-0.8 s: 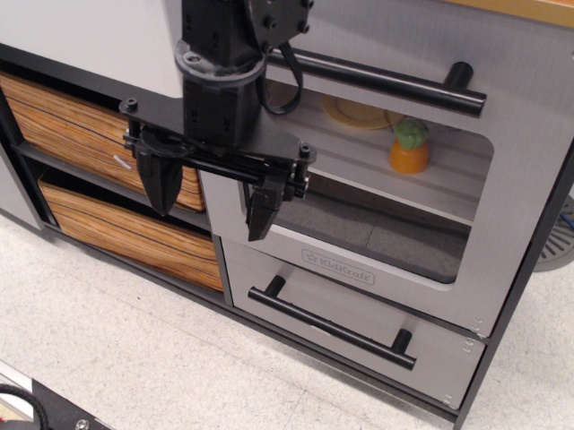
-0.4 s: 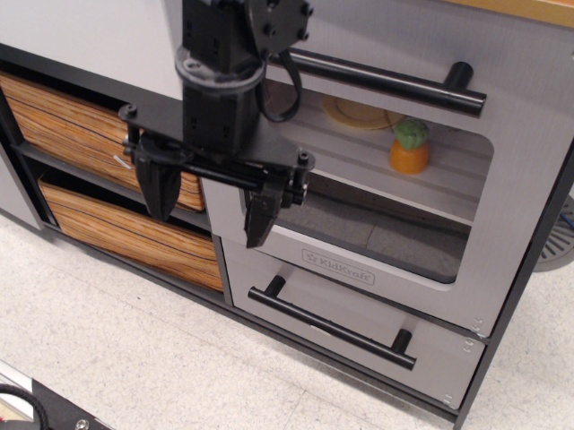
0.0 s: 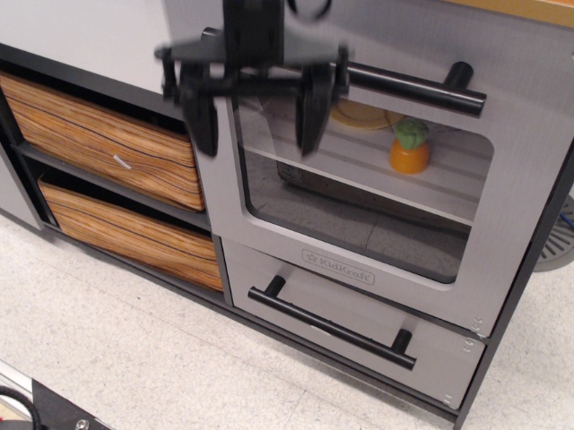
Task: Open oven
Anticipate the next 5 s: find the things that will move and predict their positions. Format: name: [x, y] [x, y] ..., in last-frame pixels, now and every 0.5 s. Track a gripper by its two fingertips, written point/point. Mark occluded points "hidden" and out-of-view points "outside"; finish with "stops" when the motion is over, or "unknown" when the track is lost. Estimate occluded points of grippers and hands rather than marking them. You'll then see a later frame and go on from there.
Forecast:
gray oven door with window and black handle: [364, 143] [364, 143] [364, 143] [359, 148] [345, 160] [344, 161] [345, 161] [345, 161] [345, 160] [344, 161] [337, 166]
black robot gripper: [209, 156]/[306, 155] [212, 131]/[296, 115] [215, 106]/[285, 75] [214, 97]/[274, 54] [196, 122]/[265, 79] [184, 113]/[255, 72] [123, 131]/[195, 94] [61, 150]/[135, 116] [0, 168]/[74, 138] [28, 129]/[93, 96] [51, 117]/[113, 84]

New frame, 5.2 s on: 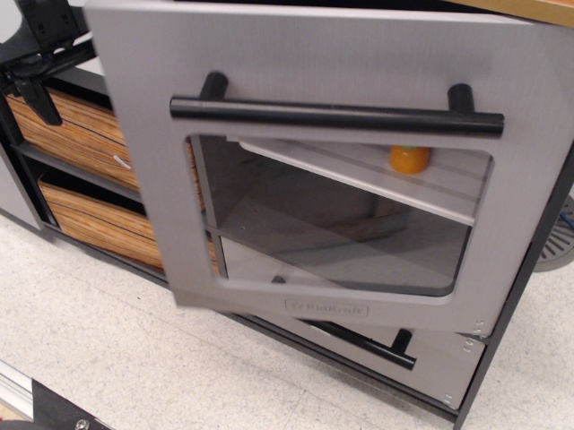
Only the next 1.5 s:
gray oven door with window and black handle: [331, 170] [308, 205] [321, 245] [339, 279]
black robot gripper: [56, 125]/[121, 92] [9, 157]/[90, 145] [4, 204]/[91, 198] [7, 244]/[99, 241]

